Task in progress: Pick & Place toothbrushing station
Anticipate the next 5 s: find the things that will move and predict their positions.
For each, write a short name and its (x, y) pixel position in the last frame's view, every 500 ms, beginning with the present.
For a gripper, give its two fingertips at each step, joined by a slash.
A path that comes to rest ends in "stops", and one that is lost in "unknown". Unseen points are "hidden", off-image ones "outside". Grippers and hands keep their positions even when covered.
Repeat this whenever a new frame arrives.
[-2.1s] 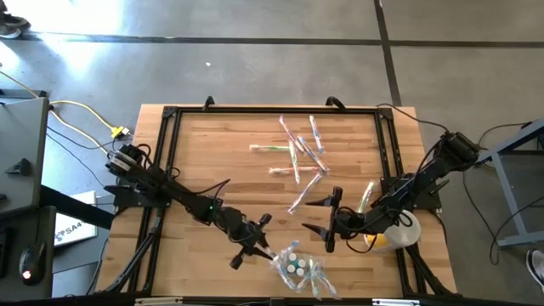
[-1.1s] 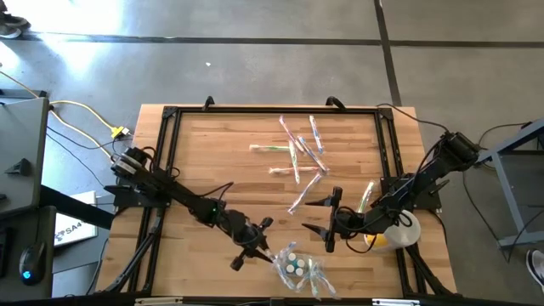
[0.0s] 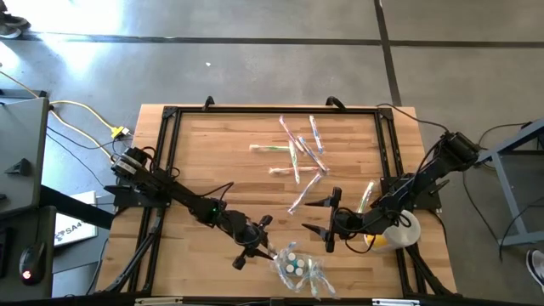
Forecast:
robot's left gripper: (276, 256)/(273, 261) (278, 257)/(275, 262) (281, 254)/(276, 263) (282, 250)/(276, 262) (283, 248)/(276, 261) (287, 245)/(281, 259) (287, 234)/(283, 248) (275, 209)/(275, 223) (245, 164)/(249, 176) (248, 136)/(251, 146) (241, 142)/(243, 151)

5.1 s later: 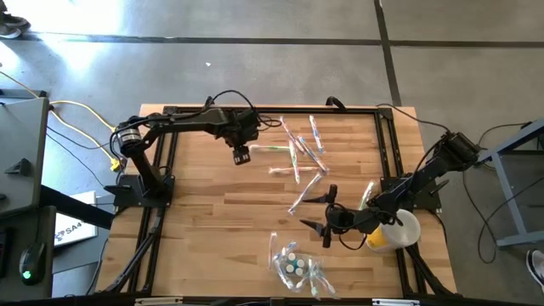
green wrapped toothbrush: (271, 148) (271, 148) (271, 148) (270, 143) (267, 136) hidden (253, 167) (265, 218) (280, 231) (286, 230) (298, 219)
robot's left gripper: (242, 142)/(244, 151) (259, 140)/(262, 149) (255, 143)/(260, 151) (250, 149)/(252, 151) (242, 153)/(242, 154) (229, 148)/(229, 149) (235, 167)/(235, 167) (254, 210)/(254, 211) (268, 214)/(268, 214) (272, 217)/(272, 217) (285, 200)/(284, 201)
robot's right gripper: (300, 219)/(303, 201) (296, 221)/(297, 203) (297, 222)/(297, 204) (297, 222)/(297, 204) (297, 222)/(297, 204) (299, 233)/(297, 216) (298, 233)/(296, 215) (299, 237)/(295, 220) (297, 234)/(293, 217) (295, 224)/(289, 210) (295, 222)/(288, 209)

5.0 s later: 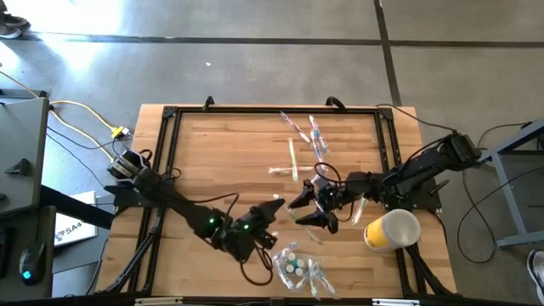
green wrapped toothbrush: (298, 219) (301, 220) (296, 218) (297, 225) (295, 224) (295, 224) (296, 221) (297, 217) (297, 214) (296, 211) (297, 207)
robot's right gripper: (295, 222)/(288, 209) (295, 223)/(288, 211) (292, 218)/(291, 216) (292, 217)/(292, 217) (291, 216)/(289, 211) (292, 218)/(288, 208) (291, 215)/(287, 205) (291, 215)/(288, 208) (289, 210)/(288, 208) stops

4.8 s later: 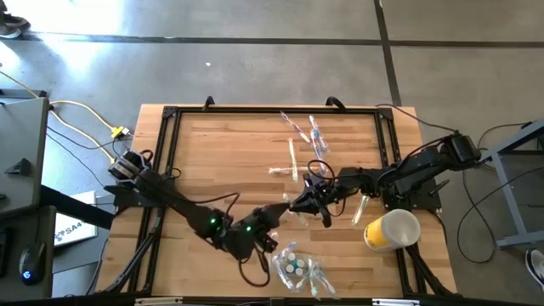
green wrapped toothbrush: (295, 210) (310, 216) (325, 244) (325, 260) (332, 261) (339, 262) (336, 261) (332, 264) (325, 263) stops
robot's left gripper: (290, 203)/(286, 204) (279, 196)/(277, 199) (250, 173)/(253, 181) (230, 177)/(232, 187) (230, 173)/(233, 183) (236, 178)/(237, 188) (238, 179)/(240, 189) (244, 184)/(246, 194) (249, 187)/(251, 197) stops
robot's right gripper: (289, 209)/(288, 208) (301, 206)/(301, 204) (325, 252)/(324, 250) (315, 263)/(314, 262) (329, 271)/(328, 269) (338, 266)/(337, 265) (335, 268)/(333, 268) (332, 271)/(330, 271) (325, 270)/(324, 270) stops

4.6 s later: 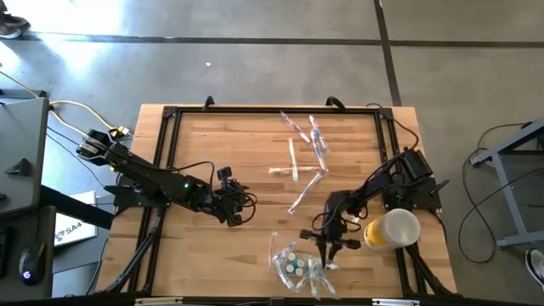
robot's right gripper: (326, 269)/(325, 269) (326, 267)/(324, 267) (324, 267)/(323, 266) (320, 269)/(316, 268) (320, 268)/(312, 265) (324, 260)/(317, 258) (336, 248)/(329, 246) (323, 191)/(317, 187) (334, 128)/(337, 123) (343, 154)/(345, 149) (355, 183)/(355, 178)

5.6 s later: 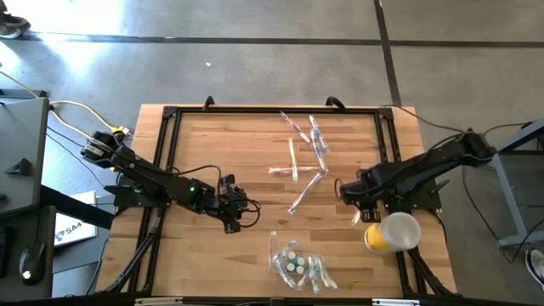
green wrapped toothbrush: (363, 203) (363, 203) (363, 203) (363, 203) hidden hidden hidden hidden hidden hidden (344, 204)
yellow canister with white lid: (393, 234) (394, 239) (394, 239) (394, 239) (394, 239) (394, 239) (394, 240) (394, 243) stops
robot's right gripper: (365, 203)/(364, 197) (367, 206)/(366, 200) (366, 208)/(365, 202) (366, 208)/(365, 201) (365, 212)/(363, 199) (341, 219)/(341, 206) (350, 218)/(349, 205) (364, 217)/(362, 203) (361, 218)/(360, 207) (354, 212)/(354, 209) (341, 195)/(341, 195)

